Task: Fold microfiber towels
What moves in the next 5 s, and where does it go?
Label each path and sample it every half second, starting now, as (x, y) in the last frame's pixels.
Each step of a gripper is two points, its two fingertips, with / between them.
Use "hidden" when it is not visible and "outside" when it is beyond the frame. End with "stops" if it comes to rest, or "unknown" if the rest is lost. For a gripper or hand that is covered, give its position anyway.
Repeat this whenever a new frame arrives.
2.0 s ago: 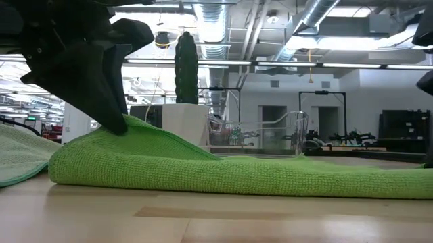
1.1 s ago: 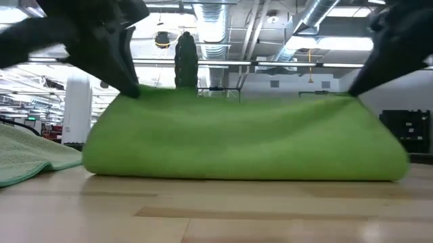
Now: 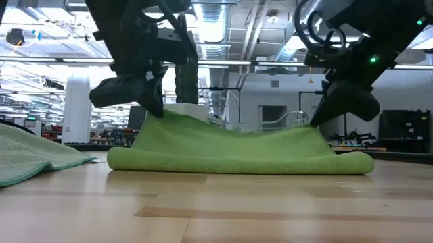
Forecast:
bright green microfiber towel: (235, 151) (235, 152) (237, 154) (241, 157) (243, 160) (240, 162) stops
robot's left gripper: (160, 116)/(160, 116) (159, 116)/(159, 116) (162, 116)/(159, 121) (165, 109)/(161, 121) (175, 66)/(176, 71) (200, 78)/(201, 78) (182, 108)/(181, 107) (160, 152)/(160, 152) (146, 162)/(146, 162) (140, 167)/(140, 167) (145, 153)/(145, 153)
robot's right gripper: (312, 124)/(312, 124) (305, 127)/(305, 127) (300, 131)/(302, 127) (299, 132)/(302, 124) (301, 97)/(306, 93) (298, 104)/(301, 106) (317, 124)/(315, 127) (320, 168)/(320, 168) (320, 156)/(319, 156) (319, 152)/(319, 152) (325, 165)/(325, 164)

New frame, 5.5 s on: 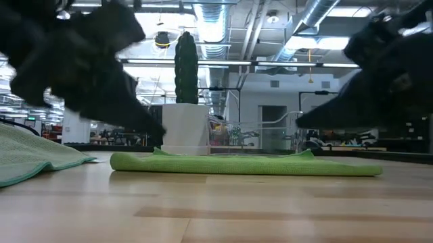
robot's left gripper: (165, 136)/(165, 136) (153, 176)/(153, 176) (153, 175)/(153, 175) (154, 174)/(154, 174) (165, 100)/(165, 100) (129, 170)/(129, 170) (125, 174)/(125, 174) (125, 174)/(125, 174) (128, 168)/(128, 168) (141, 144)/(141, 144) (138, 174)/(138, 174)
robot's right gripper: (296, 126)/(296, 126) (284, 178)/(284, 178) (268, 107)/(268, 107) (244, 174)/(244, 174) (248, 175)/(248, 175) (248, 177)/(248, 177) (253, 128)/(253, 128) (327, 153)/(327, 153) (341, 176)/(341, 176) (343, 177)/(342, 177) (350, 131)/(347, 132)

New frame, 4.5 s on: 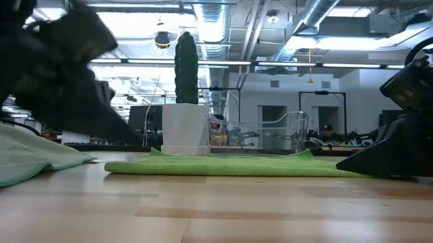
bright green microfiber towel: (242, 165) (243, 165) (244, 165) (245, 165) (244, 165) (235, 161) (227, 159) (223, 162) stops
robot's left gripper: (141, 144)/(141, 144) (138, 174)/(138, 174) stops
robot's right gripper: (343, 177)/(342, 177) (350, 131)/(347, 132) (380, 141)/(361, 137) (398, 187)/(377, 175) (388, 175)/(386, 174) (323, 122)/(321, 122) (282, 128)/(281, 128) (256, 138)/(255, 137) (242, 138)/(242, 137) (239, 143)/(238, 141) (235, 147)/(231, 142)

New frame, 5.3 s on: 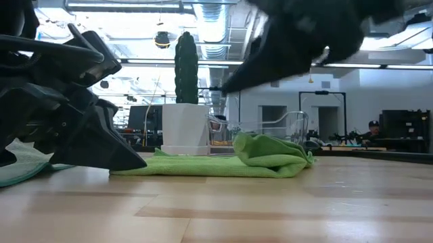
robot's left gripper: (142, 170)/(142, 170) (153, 125)/(153, 125) (225, 84)/(225, 84) (237, 113)/(237, 113) (257, 133)/(257, 133) (257, 148)/(257, 148) (257, 159)/(257, 159) stops
robot's right gripper: (227, 91)/(223, 92) (314, 137)/(302, 129) (324, 142)/(311, 133) (332, 119)/(318, 113) (337, 120)/(323, 114) (339, 120)/(325, 114) (340, 134)/(325, 126) (318, 156)/(306, 144) (309, 161)/(299, 152) (310, 163)/(303, 157) (296, 151)/(295, 150)

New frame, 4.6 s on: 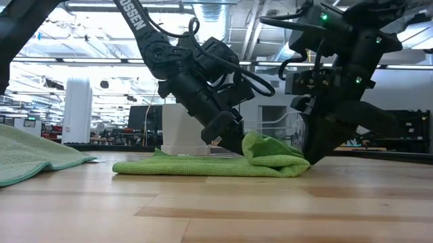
robot's right gripper: (309, 162)/(304, 158) (289, 144)/(288, 143) (278, 136)/(277, 135) (264, 117)/(261, 114) (301, 130)/(298, 127) (303, 169)/(300, 163) (283, 138)/(283, 138) (250, 114)/(250, 114) (247, 108)/(248, 109) (258, 64)/(258, 69) (271, 110)/(270, 115)

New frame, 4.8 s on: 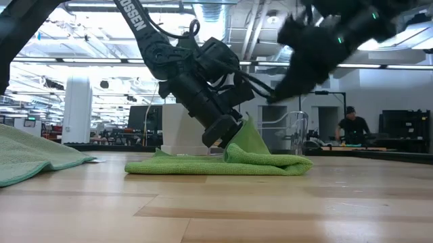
robot's left gripper: (257, 158)/(257, 158) (257, 158)/(257, 158) (257, 157)/(257, 157) (258, 157)/(258, 157) (255, 156)/(255, 156) (238, 142)/(238, 149) (231, 97)/(232, 98) (245, 143)/(245, 143) (240, 160)/(240, 160) stops
robot's right gripper: (268, 101)/(268, 104) (260, 126)/(259, 129) (241, 154)/(240, 154) (246, 163)/(244, 163) (246, 167)/(245, 167) (249, 170)/(247, 170) (250, 173)/(249, 172) (250, 171)/(249, 171) (257, 118)/(256, 118) (249, 132)/(249, 132) (244, 155)/(245, 155)

